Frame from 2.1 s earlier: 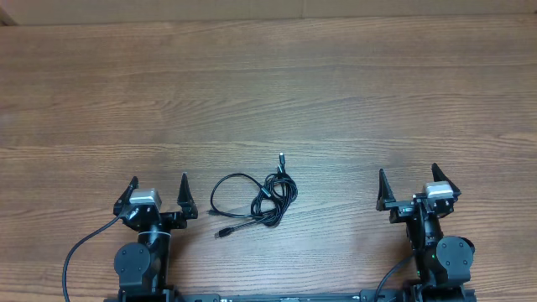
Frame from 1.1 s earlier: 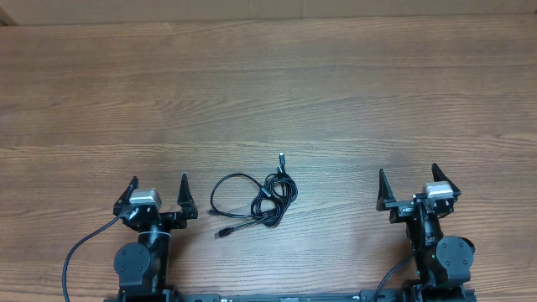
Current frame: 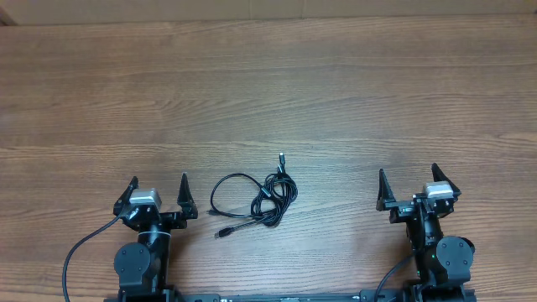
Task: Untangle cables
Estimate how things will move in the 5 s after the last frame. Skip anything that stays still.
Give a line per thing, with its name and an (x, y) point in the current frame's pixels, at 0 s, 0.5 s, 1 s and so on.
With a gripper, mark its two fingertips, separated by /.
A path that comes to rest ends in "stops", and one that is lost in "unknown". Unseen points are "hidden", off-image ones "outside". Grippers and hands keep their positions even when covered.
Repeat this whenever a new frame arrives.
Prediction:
robot's left gripper: (139, 178)/(183, 175) (139, 178)/(184, 175) (139, 178)/(184, 175) (139, 178)/(184, 175) (144, 177)/(188, 176) (150, 180)/(196, 183) (141, 173)/(191, 178) (166, 139)/(211, 149) (227, 150)/(266, 172) (245, 164)/(279, 183) (253, 168)/(280, 187)

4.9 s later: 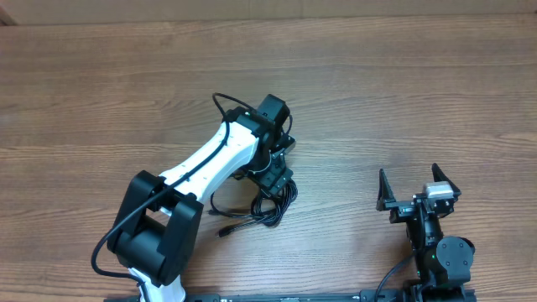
tangled black cable bundle: (265, 200) (265, 200) (265, 200) (263, 202) (261, 200) (263, 186) (274, 177) (289, 189) (309, 194) (330, 190) (341, 198)
robot's left gripper: (251, 171)/(279, 189) (256, 163)/(280, 184) (259, 173)/(278, 189) (259, 179)/(276, 194) (267, 187)/(268, 187) (267, 162)/(267, 162) (270, 152)/(270, 152) (284, 168)/(284, 168) (305, 169)/(305, 170) (332, 167)/(332, 167) (346, 178)/(346, 179)
robot's right gripper: (383, 171)/(430, 165) (383, 171)/(430, 165) (383, 171)/(430, 165) (383, 171)/(430, 165) (383, 171)/(430, 165) (383, 171)/(430, 165) (383, 171)/(430, 165) (383, 169)/(430, 164) (391, 188)/(438, 182) (364, 205)/(397, 194) (352, 207)/(381, 202)

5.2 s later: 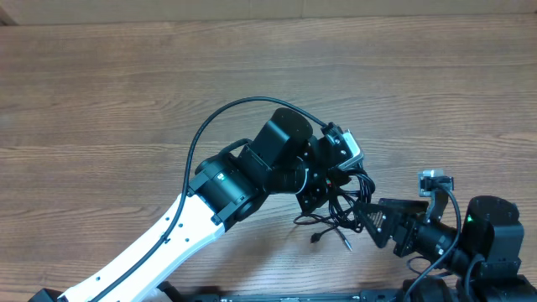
tangled black cable bundle: (346, 201) (353, 190) (352, 192) (350, 188) (349, 180) (348, 167) (346, 162) (343, 161) (341, 160) (350, 166) (356, 169)
robot's left gripper: (348, 179)/(348, 180) (356, 171)/(356, 171) (356, 170)/(356, 170) (351, 160)/(351, 160) (343, 148)/(343, 148) (337, 142)/(337, 142) (335, 140)/(335, 140) (329, 138)/(329, 138) (328, 137)/(328, 137) (339, 147)/(339, 147) (356, 154)/(356, 154)
robot's right gripper: (356, 207)/(378, 203) (366, 199)/(368, 198) (367, 198)/(367, 198) (368, 196)/(368, 196) (367, 198)/(368, 198) (368, 200)/(368, 200) (368, 200)/(368, 200) (356, 203)/(381, 198) (357, 200)/(387, 195) (367, 184)/(403, 180) (384, 172)/(423, 174)

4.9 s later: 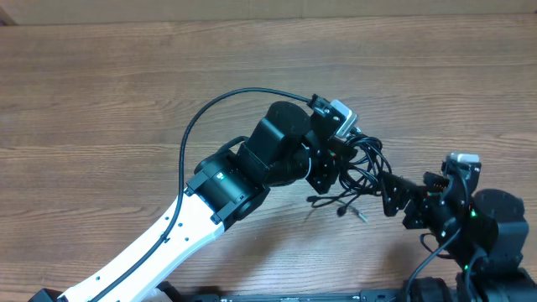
tangled black cable bundle: (357, 170) (348, 163) (339, 156) (339, 158) (335, 159) (329, 157) (323, 156) (330, 166) (334, 174) (330, 172) (343, 176)
robot's left gripper: (354, 151)/(354, 152) (358, 160)/(358, 160) (331, 138)/(331, 138) (326, 139)/(326, 139) (332, 146)/(332, 146) (337, 141)/(337, 141) (315, 134)/(315, 135) (328, 148)/(328, 148) (329, 153)/(329, 153) (327, 149)/(328, 150) (345, 158)/(345, 158)
robot's right gripper: (381, 174)/(421, 176) (388, 167)/(427, 177) (394, 173)/(433, 190) (357, 176)/(386, 179) (361, 163)/(389, 169) (371, 178)/(396, 191) (375, 172)/(401, 182) (358, 163)/(390, 155) (355, 170)/(386, 156) (351, 173)/(382, 156) (360, 162)/(387, 155)

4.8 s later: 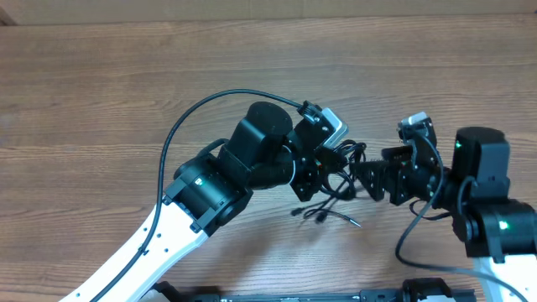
tangled black cable bundle: (340, 176) (347, 175) (338, 168) (346, 157) (358, 151) (372, 152) (387, 153) (398, 161) (405, 166) stops
robot's left gripper: (343, 159)/(344, 160) (352, 166)/(352, 166) (337, 150)/(338, 150) (353, 153)/(353, 153) (364, 154)/(364, 154) (365, 158)/(365, 158) (363, 160)/(363, 160) (355, 169)/(355, 169) (316, 150)/(335, 167) (341, 129)/(370, 150) (358, 137)/(383, 148)
robot's right gripper: (353, 166)/(381, 154) (366, 154)/(393, 152) (361, 161)/(391, 158) (359, 161)/(390, 152) (365, 135)/(398, 131) (390, 133)/(429, 143) (413, 135)/(460, 152) (452, 149)/(457, 152) (413, 149)/(450, 167) (411, 159)/(448, 190) (413, 160)/(445, 196)

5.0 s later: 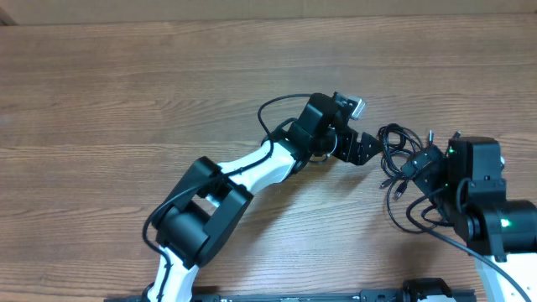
tangled black cable bundle: (405, 166) (405, 166) (405, 166) (405, 166) (405, 166) (401, 162) (378, 155) (343, 154) (342, 155) (353, 176) (357, 180)
robot's left gripper: (360, 137)/(384, 147) (366, 144)/(392, 152) (363, 138)/(390, 145) (372, 142)/(401, 148) (382, 137)/(406, 141) (391, 144)/(391, 144) (360, 127)/(361, 127) (340, 132)/(341, 133) (336, 134)/(336, 135) (358, 164)/(358, 164) (355, 170)/(356, 171)
robot's right gripper: (412, 160)/(444, 196) (407, 158)/(438, 194) (408, 156)/(438, 191) (408, 156)/(438, 192) (407, 157)/(438, 192) (405, 164)/(437, 199) (403, 166)/(436, 198) (382, 154)/(418, 179) (362, 166)/(397, 176) (366, 179)/(405, 182) (372, 174)/(413, 180)

